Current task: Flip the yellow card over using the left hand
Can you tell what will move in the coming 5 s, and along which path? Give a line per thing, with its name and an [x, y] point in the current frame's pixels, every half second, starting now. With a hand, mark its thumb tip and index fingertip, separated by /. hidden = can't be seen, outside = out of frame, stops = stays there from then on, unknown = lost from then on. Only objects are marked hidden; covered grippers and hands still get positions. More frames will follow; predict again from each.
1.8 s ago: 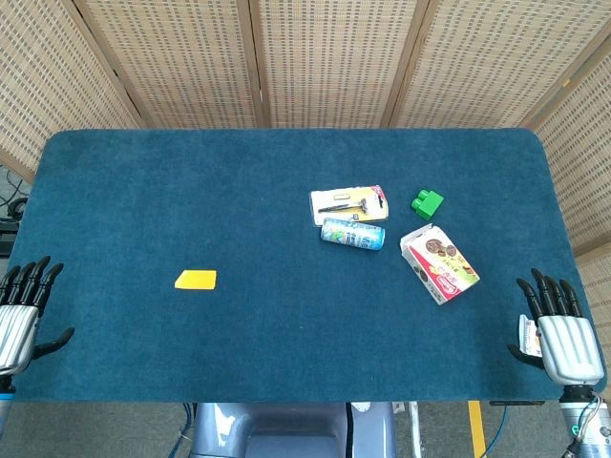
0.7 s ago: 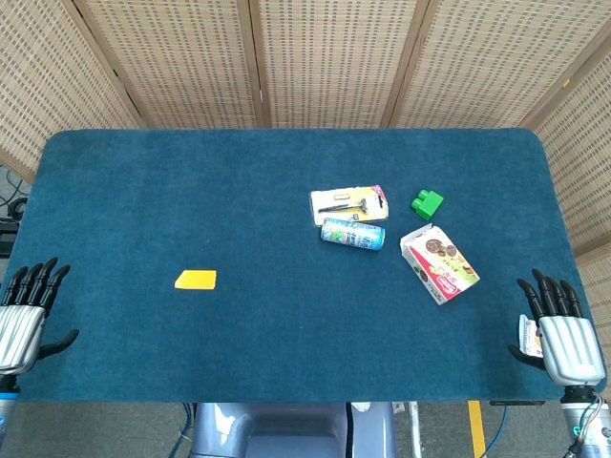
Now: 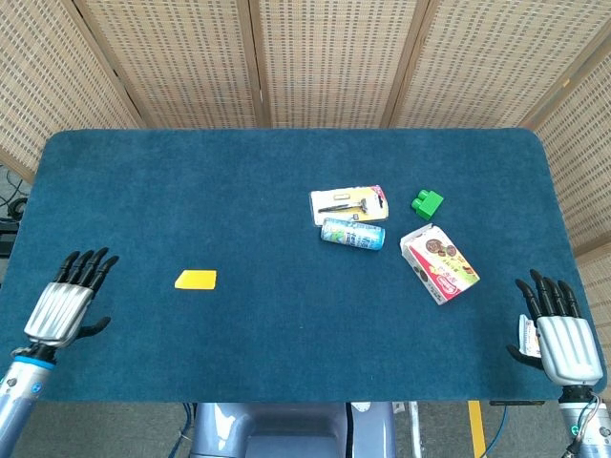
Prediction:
left robot hand: [110, 319]/[117, 258] [144, 303]/[157, 258] [153, 294]/[167, 261] [160, 291]/[170, 269] [168, 290]/[179, 269] [171, 293]/[183, 263] [173, 295]/[187, 255] [176, 292]/[192, 243] [179, 288]/[195, 240] [183, 282]/[199, 237] [186, 275]/[201, 234]
right robot hand: [507, 346]/[516, 280] [510, 345]/[521, 279] [511, 345]/[521, 279] [512, 345]/[524, 278] [513, 343]/[526, 277] [514, 342]/[528, 276] stops

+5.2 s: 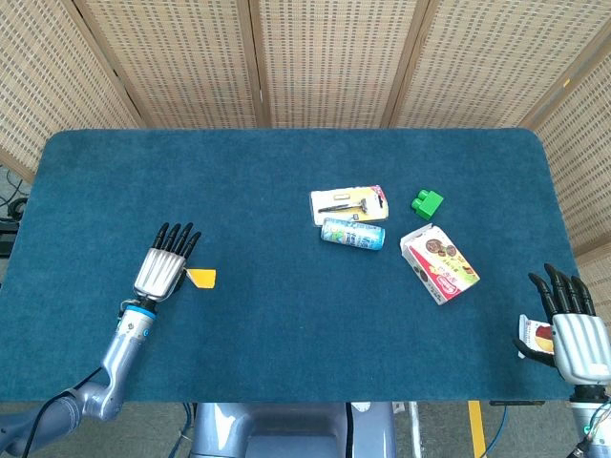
left robot hand: [185, 273]/[200, 233] [188, 271]/[202, 236] [183, 281]/[200, 234] [176, 290]/[196, 237] [172, 294]/[189, 256] [175, 287]/[187, 265] [176, 286]/[187, 267] [177, 289]/[188, 269] [177, 285]/[187, 266] [180, 283]/[190, 263] [182, 283]/[192, 265]

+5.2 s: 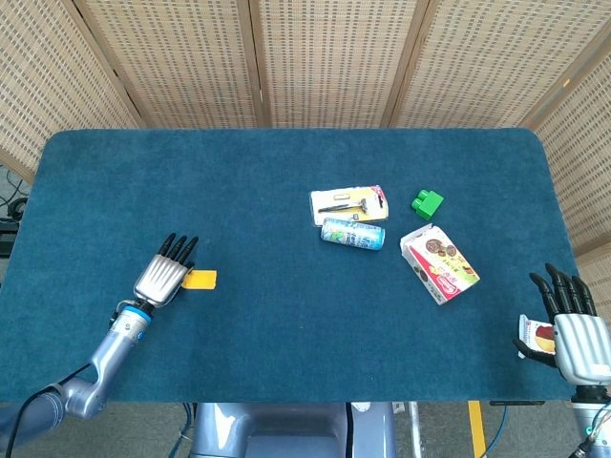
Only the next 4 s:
yellow card: [198, 280] [198, 280] [198, 280] [198, 279] [198, 279] [202, 278] [209, 274] [216, 265] [214, 299]
left robot hand: [182, 283]/[193, 266] [184, 282]/[195, 266] [182, 281]/[192, 265] [183, 280]/[194, 265] [184, 278]/[195, 262] [196, 275]/[206, 261] [211, 273]/[220, 257] [213, 261]/[220, 247] [141, 305]/[149, 240]

